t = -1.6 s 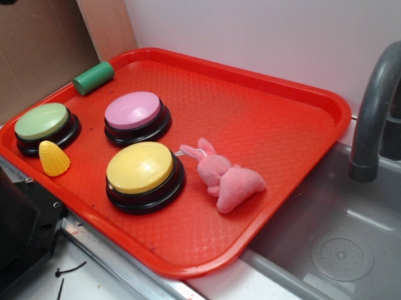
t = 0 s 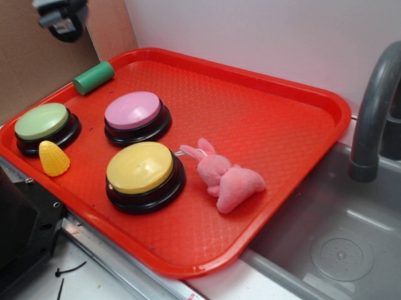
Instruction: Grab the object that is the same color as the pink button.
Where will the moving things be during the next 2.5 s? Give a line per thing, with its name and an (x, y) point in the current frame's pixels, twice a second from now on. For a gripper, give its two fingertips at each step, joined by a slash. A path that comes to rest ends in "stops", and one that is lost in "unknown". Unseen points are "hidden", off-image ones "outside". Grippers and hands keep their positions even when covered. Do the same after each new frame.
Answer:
pink plush bunny: (227, 178) (227, 178) (226, 177) (226, 176) (227, 170) (227, 166)
robot's right gripper: outside/(91, 30) (208, 48)/(168, 86) (252, 121)/(205, 151) (263, 171)/(218, 198) (270, 182)/(230, 205) (237, 146)/(214, 166)

